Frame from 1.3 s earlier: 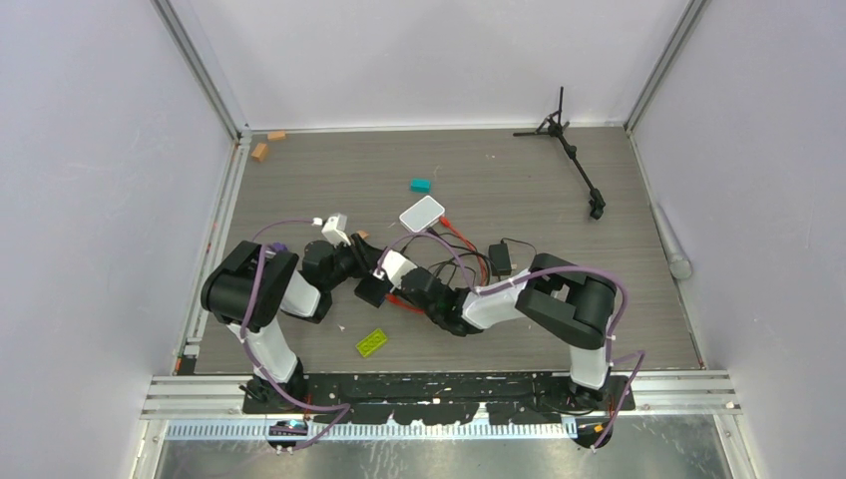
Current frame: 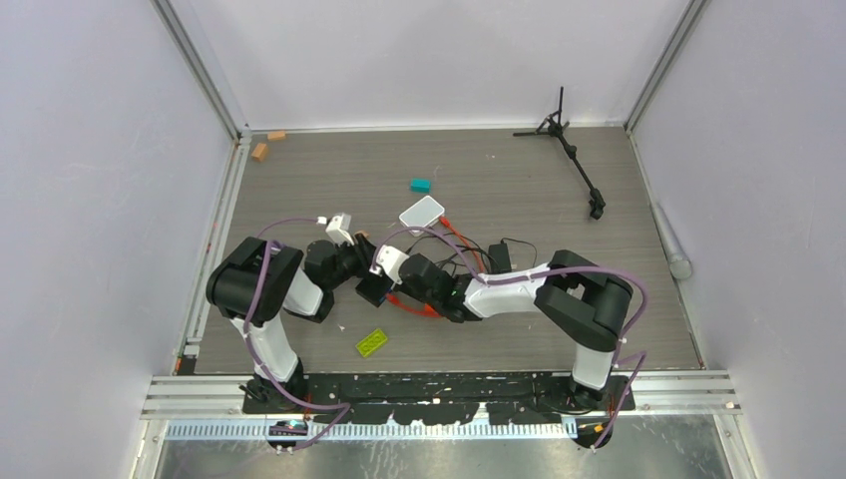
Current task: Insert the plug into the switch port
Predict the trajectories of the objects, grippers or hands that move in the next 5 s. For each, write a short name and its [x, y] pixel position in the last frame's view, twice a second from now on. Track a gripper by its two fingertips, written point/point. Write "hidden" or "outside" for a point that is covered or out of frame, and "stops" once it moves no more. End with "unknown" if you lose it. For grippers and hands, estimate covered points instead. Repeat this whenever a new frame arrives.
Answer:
robot's left gripper: [387, 254]/[394, 253] [386, 250]/[394, 250] [386, 248]/[393, 248] [390, 250]/[397, 249] [391, 251]/[398, 250] [391, 250]/[398, 250] [392, 248]/[398, 248] [378, 243]/[391, 242] [329, 236]/[359, 230] [323, 272]/[353, 266] [333, 285]/[359, 279]
robot's right gripper: [413, 273]/[413, 273] [411, 272]/[411, 272] [411, 271]/[411, 271] [414, 272]/[414, 272] [413, 275]/[413, 274] [412, 273]/[413, 273] [410, 269]/[411, 269] [405, 276]/[408, 270] [403, 272]/[420, 257] [479, 232]/[501, 234] [505, 259]/[530, 265]

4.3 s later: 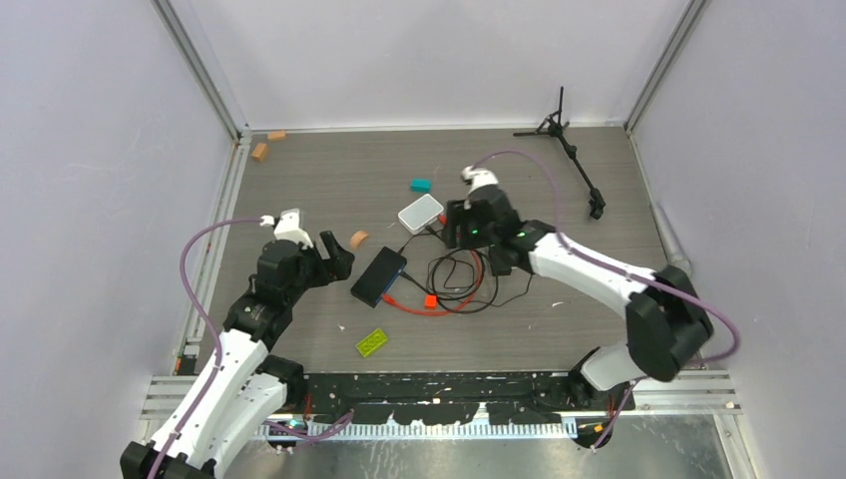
black power adapter: [500, 258] [500, 258] [500, 258] [510, 253] [557, 171] [634, 90] [614, 96] hidden hidden [551, 251] [551, 251]
robot's left gripper: [321, 260]/[352, 254] [330, 283]/[357, 277] [336, 286]/[362, 280] [338, 287]/[364, 281] [341, 264]/[367, 262] [424, 225]/[449, 251] [522, 215]/[539, 254] [469, 237]/[490, 273] [368, 234]/[407, 250] [342, 264]/[381, 271] [333, 278]/[373, 283]
robot's right gripper: [443, 236]/[464, 233] [505, 251]/[530, 257] [496, 257]/[520, 263] [496, 256]/[510, 258] [544, 174]/[565, 178] [632, 65]/[661, 73] [589, 90]/[613, 93] [599, 165]/[624, 171] [554, 236]/[572, 240] [537, 245]/[561, 252] [536, 212]/[566, 221]

